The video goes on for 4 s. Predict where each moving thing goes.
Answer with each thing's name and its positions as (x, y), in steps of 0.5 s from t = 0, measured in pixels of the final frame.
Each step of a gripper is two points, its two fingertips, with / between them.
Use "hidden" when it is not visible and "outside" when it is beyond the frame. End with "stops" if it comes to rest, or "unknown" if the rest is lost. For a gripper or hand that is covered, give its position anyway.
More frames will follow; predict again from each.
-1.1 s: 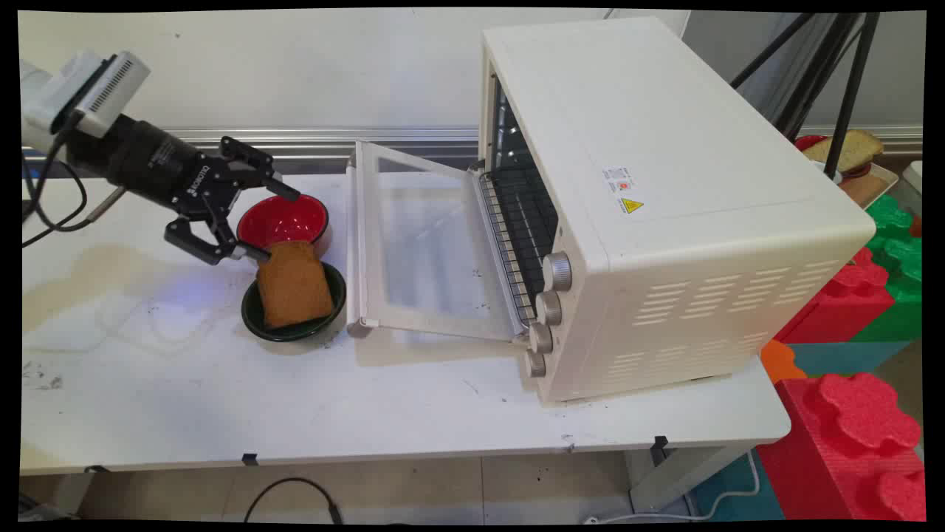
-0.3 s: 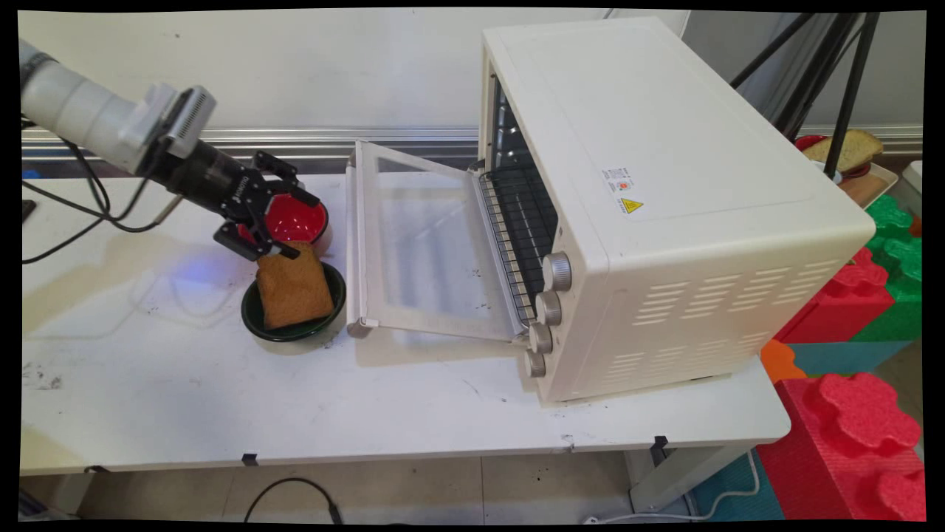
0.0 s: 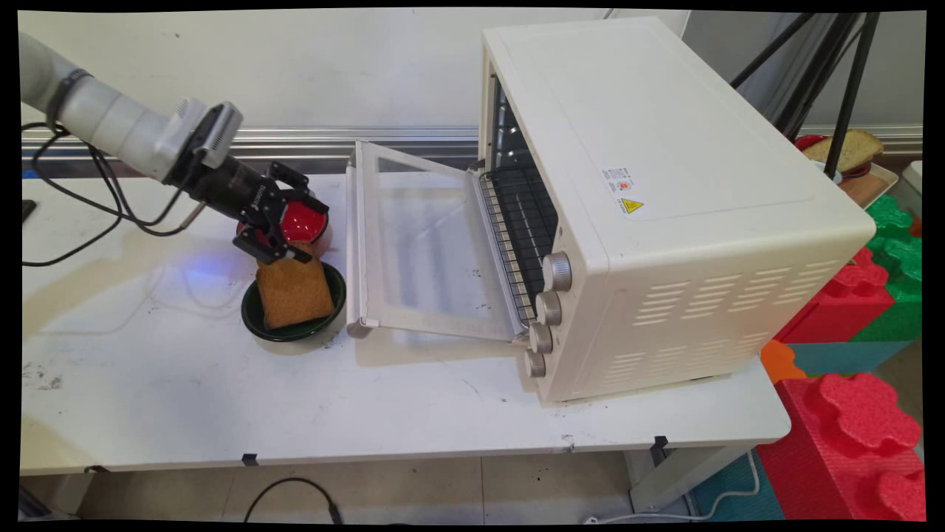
white-framed glass oven door: (425, 244) (425, 244) (425, 244) (425, 244) (425, 244) (427, 241) (435, 228) (465, 211) (499, 195)
black robot gripper: (326, 210)/(309, 259) (335, 216)/(322, 261) (344, 222)/(335, 263) (347, 237)/(346, 246) (354, 243)/(352, 249) (360, 238)/(359, 244) (380, 223)/(379, 229) (410, 196)/(408, 202) (439, 168)/(436, 176)

